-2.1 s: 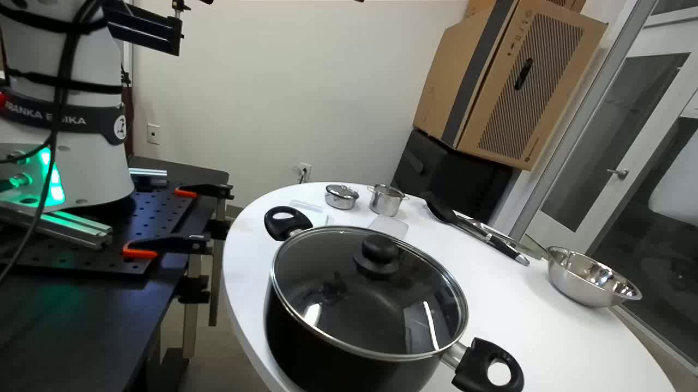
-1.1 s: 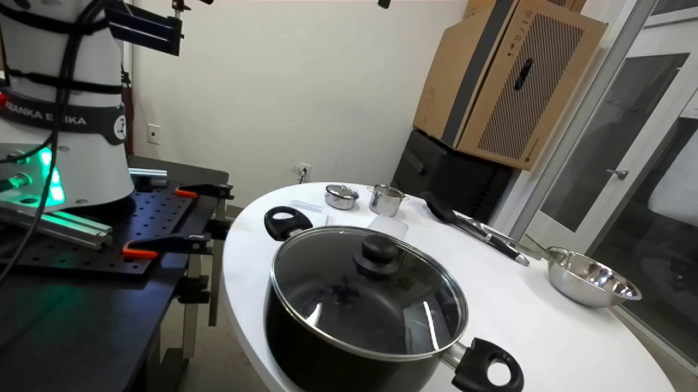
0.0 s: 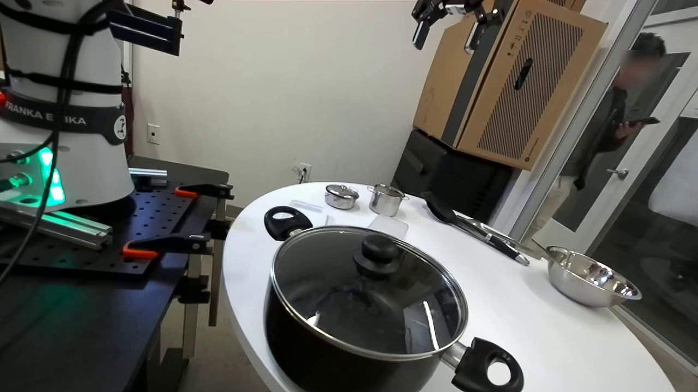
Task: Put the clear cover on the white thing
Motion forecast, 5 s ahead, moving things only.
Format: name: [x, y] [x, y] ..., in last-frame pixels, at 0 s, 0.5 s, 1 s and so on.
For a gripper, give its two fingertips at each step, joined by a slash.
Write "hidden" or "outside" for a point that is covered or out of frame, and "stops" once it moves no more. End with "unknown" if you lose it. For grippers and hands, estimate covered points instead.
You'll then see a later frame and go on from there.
gripper: [468, 52]/[420, 50] [462, 92]/[416, 84] [439, 142]/[396, 127] [436, 152]/[393, 136] [427, 171]/[385, 157] [417, 207]/[377, 196] [412, 216]/[373, 205] [406, 221]/[367, 208] [407, 223]/[369, 211] [404, 231]/[367, 219] [406, 234]/[369, 222]

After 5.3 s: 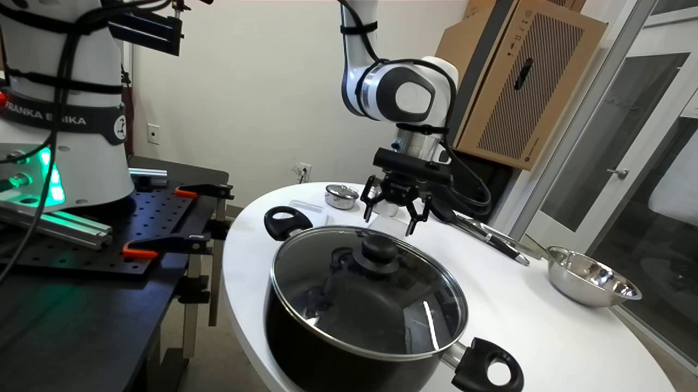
clear plastic cover: [385, 234] [385, 234] [384, 233] [372, 214] [349, 196] [321, 191] [313, 188] [309, 189] stops
gripper: [405, 235]/[369, 223] [404, 237]/[368, 225] [400, 241]/[366, 229] [399, 226]/[366, 217] [366, 203]/[334, 194] [337, 198]/[303, 187] [330, 195]/[298, 183] [327, 196]/[295, 184] [322, 200]/[289, 187] stops

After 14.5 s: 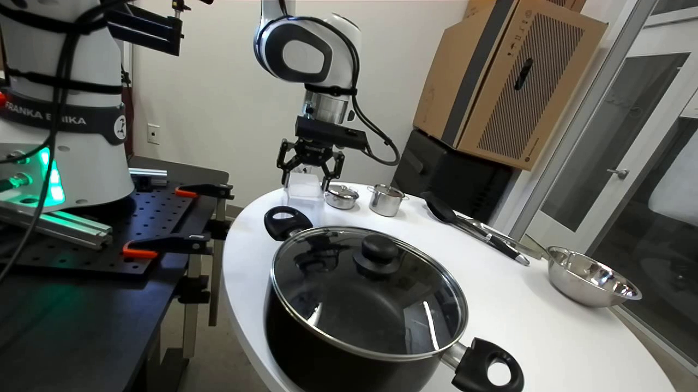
gripper: [321, 192]/[288, 187] [322, 193]/[289, 188] [321, 194]/[288, 188] [320, 194]/[287, 188] [319, 194]/[286, 188] [320, 194]/[286, 188] [321, 193]/[285, 187] [321, 193]/[285, 186] [324, 186]/[288, 179] [304, 169]/[270, 161] [276, 160]/[257, 154]

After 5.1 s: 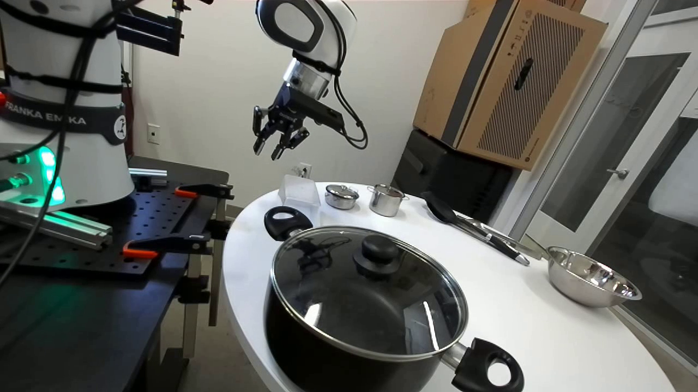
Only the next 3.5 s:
gripper: [274, 159]/[258, 154] [269, 162]/[269, 162] [272, 172]/[272, 172] [277, 180]/[277, 180] [284, 183]/[283, 183] [286, 182]/[286, 182] [286, 167]/[285, 167] [322, 148]/[320, 148]

